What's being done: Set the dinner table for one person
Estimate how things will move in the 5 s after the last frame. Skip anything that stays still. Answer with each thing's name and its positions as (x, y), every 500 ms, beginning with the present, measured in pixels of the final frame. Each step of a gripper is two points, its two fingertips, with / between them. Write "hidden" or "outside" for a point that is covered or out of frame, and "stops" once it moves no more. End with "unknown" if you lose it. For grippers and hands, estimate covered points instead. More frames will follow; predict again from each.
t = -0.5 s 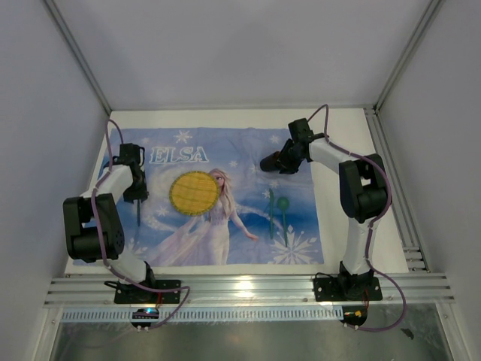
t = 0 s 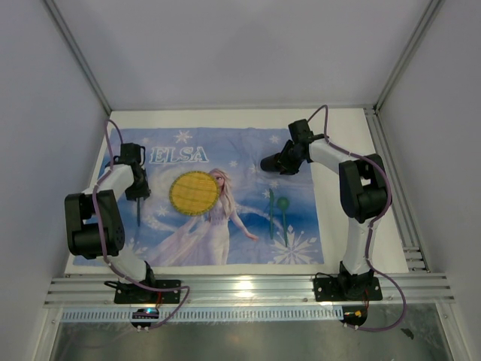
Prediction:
dark mug with brown interior: (272, 163) (269, 161) (266, 160) stops
robot's left gripper: (137, 200)/(144, 198) (138, 199)/(144, 198) (140, 199)/(147, 198) (142, 199)/(148, 198) (143, 199)/(149, 198) (143, 199)/(149, 198) (144, 198)/(150, 197) (135, 190)/(142, 188) (132, 200)/(139, 198) (127, 203)/(134, 201) (127, 204)/(134, 202)
robot's right gripper: (274, 169)/(281, 173) (275, 169)/(281, 172) (270, 157)/(277, 160) (265, 159)/(272, 161) (257, 152)/(264, 153) (276, 137)/(285, 138) (306, 135)/(317, 136) (308, 136)/(320, 137) (308, 140)/(320, 141) stops

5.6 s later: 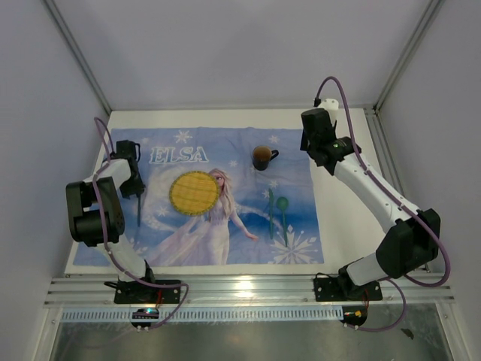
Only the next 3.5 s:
robot's left gripper: (130, 198)/(137, 195) (131, 198)/(137, 195) (122, 184)/(128, 182) (103, 148)/(122, 138) (91, 145)/(120, 132) (81, 153)/(112, 139) (75, 167)/(106, 152) (70, 169)/(101, 153)
robot's right gripper: (310, 141)/(321, 142) (307, 143)/(319, 144) (306, 144)/(318, 145) (303, 144)/(321, 145) (301, 141)/(328, 142) (310, 135)/(338, 137) (323, 139)/(351, 143) (327, 138)/(356, 143)

